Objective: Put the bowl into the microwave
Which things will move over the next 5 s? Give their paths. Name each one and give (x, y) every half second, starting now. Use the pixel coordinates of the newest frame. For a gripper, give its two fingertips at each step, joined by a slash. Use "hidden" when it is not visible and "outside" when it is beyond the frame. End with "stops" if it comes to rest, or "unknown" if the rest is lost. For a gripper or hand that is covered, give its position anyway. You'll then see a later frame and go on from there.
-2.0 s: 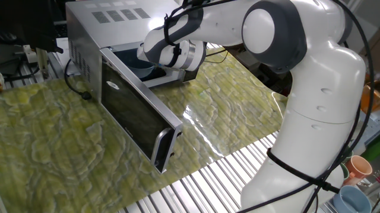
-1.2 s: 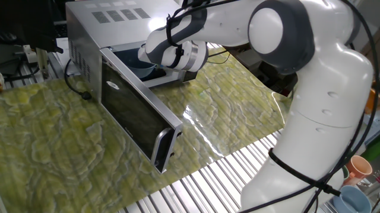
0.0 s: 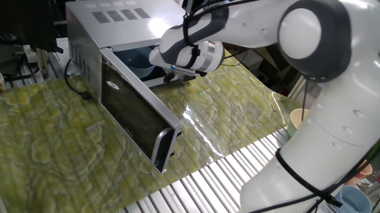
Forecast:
gripper: (166, 81)/(166, 81) (168, 86)/(168, 86) (169, 87)/(169, 87) (169, 86)/(169, 86) (169, 82)/(169, 82) (170, 82)/(170, 82) (168, 80)/(168, 80) (166, 76)/(166, 76) (164, 76)/(164, 76) (161, 76)/(161, 76) (160, 76)/(160, 76)

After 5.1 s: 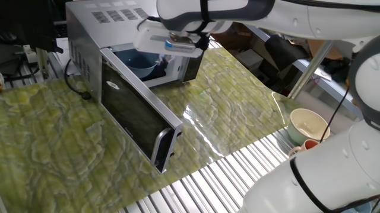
microwave door: (137, 110) (137, 110) (137, 110) (137, 110) (137, 110) (137, 110) (139, 109) (142, 107) (153, 98) (156, 92) (154, 83)
gripper: (157, 75)/(157, 75) (145, 73)/(145, 73) (137, 76)/(137, 76) (130, 84)/(130, 84) (127, 90)/(127, 90) (129, 89)/(129, 89) (131, 88)/(131, 88) (133, 81)/(133, 81) (136, 74)/(136, 74) (137, 70)/(137, 70) (147, 62)/(147, 62)

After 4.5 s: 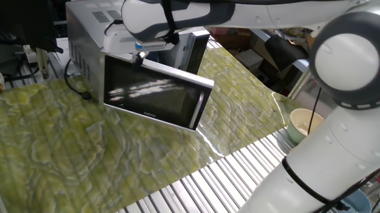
microwave door: (156, 92) (154, 83) (151, 74) (150, 70) stops
gripper: (136, 71)/(136, 71) (145, 64)/(145, 64) (152, 61)/(152, 61) (160, 63)/(160, 63) (160, 63)/(160, 63) (159, 64)/(159, 64) (162, 61)/(162, 61) (168, 55)/(168, 55) (172, 54)/(172, 54) (176, 49)/(176, 49) (177, 48)/(177, 48)

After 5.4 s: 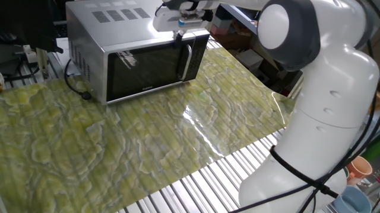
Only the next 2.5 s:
gripper: (175, 48)/(175, 48) (172, 48)/(172, 48) (167, 49)/(167, 49) (165, 49)/(165, 49) (165, 52)/(165, 52) (164, 53)/(164, 53)

